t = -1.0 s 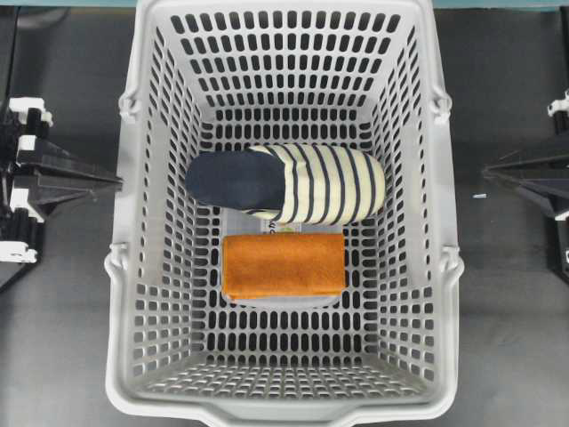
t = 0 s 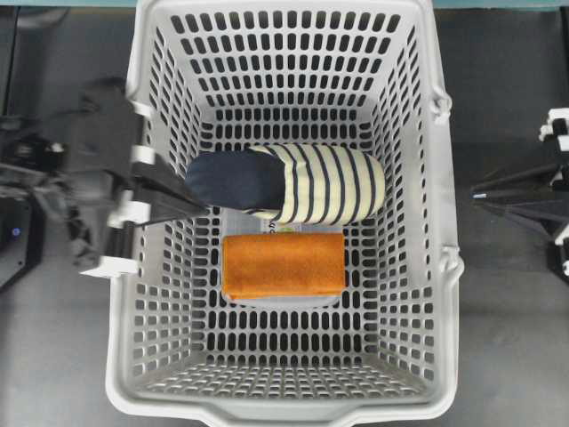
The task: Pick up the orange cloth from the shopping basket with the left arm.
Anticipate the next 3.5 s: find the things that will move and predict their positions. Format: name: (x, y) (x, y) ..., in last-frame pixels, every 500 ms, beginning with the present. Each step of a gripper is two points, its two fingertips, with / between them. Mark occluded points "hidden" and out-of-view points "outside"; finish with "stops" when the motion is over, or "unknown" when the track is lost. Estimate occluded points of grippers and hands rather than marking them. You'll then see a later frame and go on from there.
orange cloth: (283, 265) (283, 265) (283, 265) (282, 266) (283, 262) (288, 241) (279, 216) (283, 218)
robot's left gripper: (213, 202)/(212, 209) (259, 193)/(257, 244) (305, 222)/(301, 291) (296, 234)/(295, 296) (293, 255)/(293, 273) (308, 233)/(308, 250) (295, 208)/(294, 229) (297, 211)/(297, 231)
robot's right gripper: (494, 203)/(489, 172) (502, 226)/(491, 155) (507, 225)/(495, 154) stops

